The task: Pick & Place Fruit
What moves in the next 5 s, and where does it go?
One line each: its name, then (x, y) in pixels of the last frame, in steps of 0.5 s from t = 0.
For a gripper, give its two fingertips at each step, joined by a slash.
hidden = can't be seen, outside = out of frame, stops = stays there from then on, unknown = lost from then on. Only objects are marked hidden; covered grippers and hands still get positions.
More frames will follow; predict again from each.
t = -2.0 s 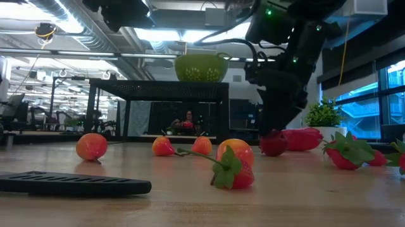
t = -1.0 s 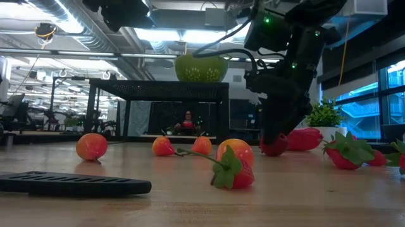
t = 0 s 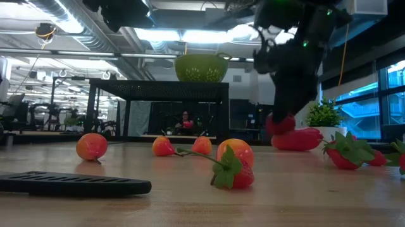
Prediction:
dark red round fruit: (280, 124) (259, 80) (237, 36) (225, 13) (223, 20) (218, 32) (216, 54) hidden hidden hidden hidden
robot's right gripper: (275, 121)/(280, 125) (266, 66)/(269, 78) (233, 9)/(234, 27) outside/(221, 11) (222, 20)/(227, 29) (206, 36)/(212, 44) (207, 61)/(213, 67) (206, 64)/(213, 70) (204, 61)/(210, 67) (203, 60)/(210, 67) (200, 51)/(209, 60)

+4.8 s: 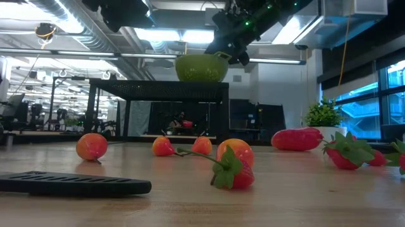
robot's left gripper: (152, 25)/(148, 12) (147, 28)/(143, 14) (140, 25)/(129, 10) outside (164, 3)/outside (162, 22)/(138, 7) (136, 77)/(98, 66) (115, 129)/(69, 127) (116, 149)/(72, 153) (113, 150)/(75, 152) (107, 157)/(73, 159)
robot's right gripper: (202, 59)/(210, 67) (208, 39)/(214, 48) (234, 23)/(235, 32) (248, 15)/(246, 22) (270, 20)/(269, 24) (292, 38)/(290, 42) (290, 47)/(288, 51) stops

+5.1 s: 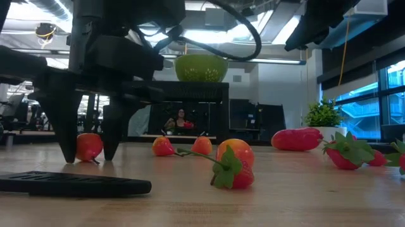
round orange-red fruit: (89, 147) (90, 142) (90, 128) (130, 60) (167, 19) (187, 10) (196, 15) (190, 24) (193, 33) (199, 45) hidden
robot's left gripper: (107, 160)/(73, 164) (100, 161)/(76, 164) (103, 142)/(82, 142) (148, 69)/(132, 66) (181, 21)/(173, 18) (198, 13)/(195, 12) (203, 17)/(204, 17) (194, 30)/(197, 27) (196, 36)/(200, 34) (200, 56)/(203, 54) (196, 67)/(199, 65)

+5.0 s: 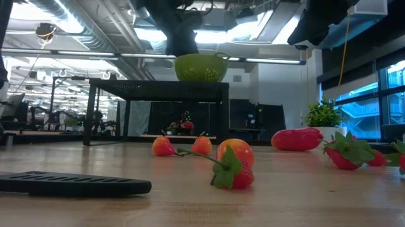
robot's left gripper: (196, 67)/(199, 65) (196, 71)/(199, 69) (195, 71)/(199, 68) (197, 65)/(202, 62) (193, 45)/(196, 41) (185, 29)/(185, 24) (173, 34)/(172, 25) (160, 46)/(158, 36) (155, 44)/(151, 32) (150, 37)/(143, 22) (139, 34)/(133, 18)
robot's right gripper: (290, 42)/(290, 43) (290, 41)/(289, 43) (290, 41)/(289, 43) (296, 48)/(295, 49) (311, 60)/(311, 61) (316, 63)/(317, 69) (320, 65)/(321, 73) (333, 82)/(333, 87) (345, 106)/(351, 108) (339, 133)/(350, 128) (325, 134)/(336, 131)

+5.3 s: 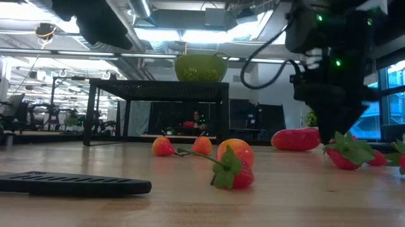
small red strawberry: (335, 149) (334, 149) (324, 140) (298, 120) (256, 84) (222, 49) (207, 36) (211, 44) hidden hidden hidden
robot's left gripper: (131, 47)/(127, 35) (133, 44)/(129, 32) (120, 39)/(113, 25) (109, 68)/(104, 59) (110, 81)/(106, 72) (112, 80)/(109, 72) stops
robot's right gripper: (325, 145)/(337, 141) (330, 158)/(340, 155) (334, 157)/(342, 155) (293, 124)/(301, 126) (249, 83)/(255, 90) (211, 38)/(216, 47) (199, 34)/(205, 42) (203, 45)/(209, 50) (210, 56)/(216, 61) (212, 59)/(218, 64) (211, 58)/(220, 65)

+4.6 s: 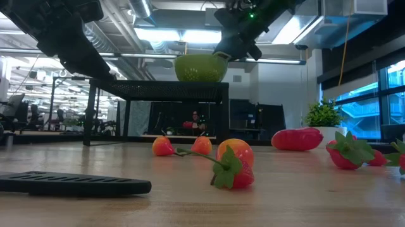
robot's left gripper: (112, 80)/(109, 72) (112, 80)/(109, 72) (109, 81)/(105, 72) (132, 68)/(125, 53) (148, 66)/(142, 52) (167, 82)/(159, 73) (173, 118)/(167, 116) (165, 146)/(159, 152) (166, 152)/(160, 157) stops
robot's right gripper: (213, 59)/(218, 64) (211, 58)/(220, 65) (208, 47)/(218, 56) (238, 35)/(243, 41) (257, 41)/(260, 43) (270, 59)/(271, 60) (277, 70)/(277, 70) stops

